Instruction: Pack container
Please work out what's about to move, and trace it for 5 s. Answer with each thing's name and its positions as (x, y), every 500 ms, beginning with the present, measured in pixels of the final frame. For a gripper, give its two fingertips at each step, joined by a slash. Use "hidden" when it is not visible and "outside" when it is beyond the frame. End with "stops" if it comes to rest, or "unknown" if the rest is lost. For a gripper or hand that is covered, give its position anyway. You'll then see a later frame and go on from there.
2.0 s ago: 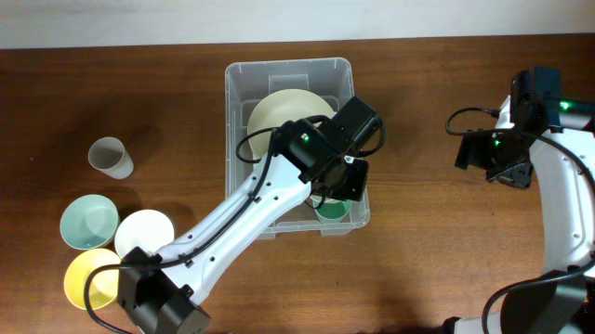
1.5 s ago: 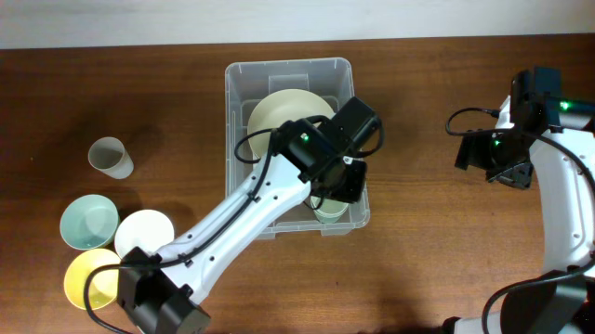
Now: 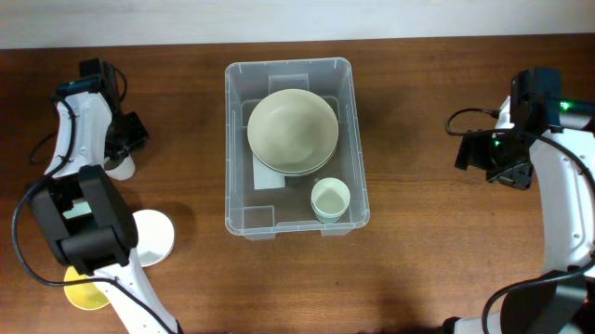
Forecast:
grey cup: (113, 159) (115, 156) hidden hidden hidden hidden (330, 196) stops
robot's left gripper: (126, 156)/(137, 151) (133, 149)/(133, 149) (216, 105)/(216, 105) (319, 146)/(319, 146) (345, 179)/(345, 180) (329, 187)/(359, 195) (223, 143)/(260, 140) (133, 198)/(173, 178) (150, 241)/(183, 221) (158, 237)/(180, 225) (168, 228)/(168, 228)

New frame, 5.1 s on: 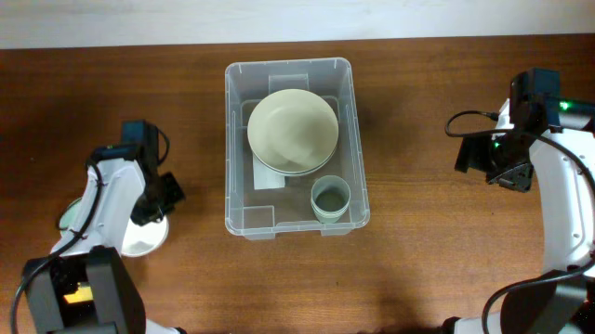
small white bowl: (139, 229) (188, 167) (232, 178) (260, 197) (269, 200) (272, 199) (272, 199) (272, 199) (272, 199) (272, 199) hidden
small mint green bowl: (89, 222) (89, 222) (89, 222) (89, 222) (89, 222) (89, 222) (89, 222) (92, 217) (107, 190) (169, 162) (228, 161)
robot's left gripper: (165, 216)/(165, 216) (214, 155)/(214, 155) (285, 179)/(285, 179) (290, 202)/(291, 202) (226, 163)/(254, 158) (77, 176)/(109, 149) (94, 212)/(122, 188) (115, 206)/(120, 203) (122, 196)/(122, 196) (189, 130)/(189, 130) (284, 164)/(284, 164)

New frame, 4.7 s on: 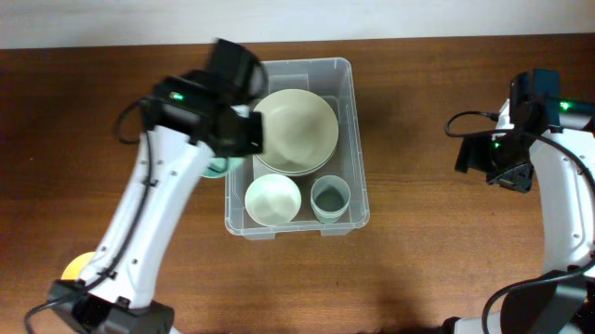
small mint green bowl: (217, 151) (238, 170) (260, 189) (271, 199) stops
small yellow bowl: (91, 282) (91, 282) (91, 282) (91, 282) (91, 282) (91, 282) (91, 282) (99, 275) (180, 207) (235, 171) (249, 180)
robot's left gripper: (248, 146)/(248, 146) (289, 181)/(289, 181) (284, 192)/(294, 194) (216, 167)/(235, 165) (49, 225)/(82, 183) (88, 275)/(111, 237) (110, 273)/(122, 254) (116, 257)/(116, 257) (184, 149)/(184, 149) (287, 167)/(287, 167) (278, 183)/(302, 186)

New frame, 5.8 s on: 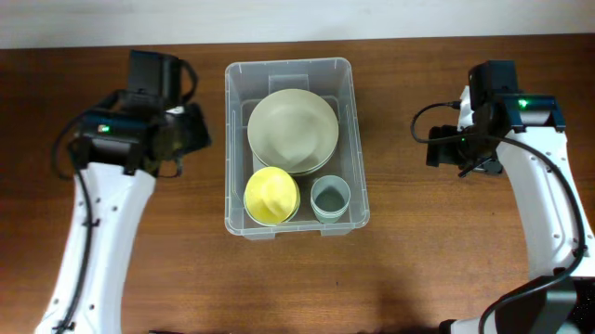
robot's left gripper: (179, 136)/(198, 130) (276, 159)/(276, 159) (288, 171)/(288, 171) (280, 156)/(280, 156) (274, 167)/(274, 167) (277, 166)/(277, 166) (279, 171)/(279, 171) (281, 170)/(281, 170) (255, 140)/(271, 141) (145, 117)/(193, 101) (116, 105)/(170, 95)
robot's right gripper: (430, 159)/(470, 165) (431, 159)/(472, 165) (431, 159)/(472, 165) (431, 160)/(472, 166) (432, 162)/(472, 167) (432, 162)/(472, 168) (432, 162)/(472, 168) (432, 162)/(472, 168) (427, 149)/(474, 155) (377, 83)/(426, 79) (409, 92)/(462, 92)

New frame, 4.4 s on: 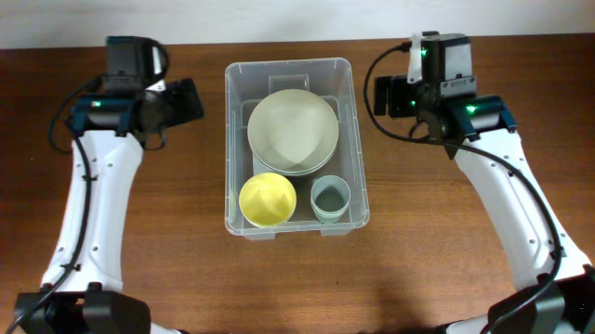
robot's left gripper: (159, 113)/(198, 102) (126, 110)/(177, 98) (100, 165)/(161, 155) (111, 216)/(171, 207) (112, 218)/(172, 209) (112, 218)/(172, 209) (112, 219)/(172, 209) (112, 219)/(172, 209) (112, 219)/(172, 209) (119, 223)/(177, 214) (147, 211)/(201, 213)
robot's right gripper: (378, 90)/(426, 86) (397, 99)/(446, 98) (435, 172)/(492, 176) (441, 223)/(497, 226) (441, 223)/(497, 226) (434, 208)/(491, 203) (428, 196)/(482, 194) (424, 204)/(475, 202) stops

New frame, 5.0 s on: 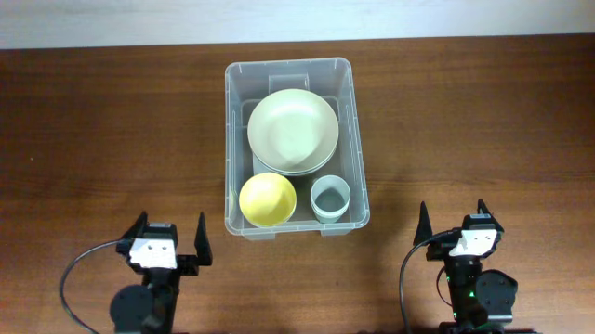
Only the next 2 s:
robot's left gripper: (147, 211)/(201, 213) (163, 207)/(215, 215) stops

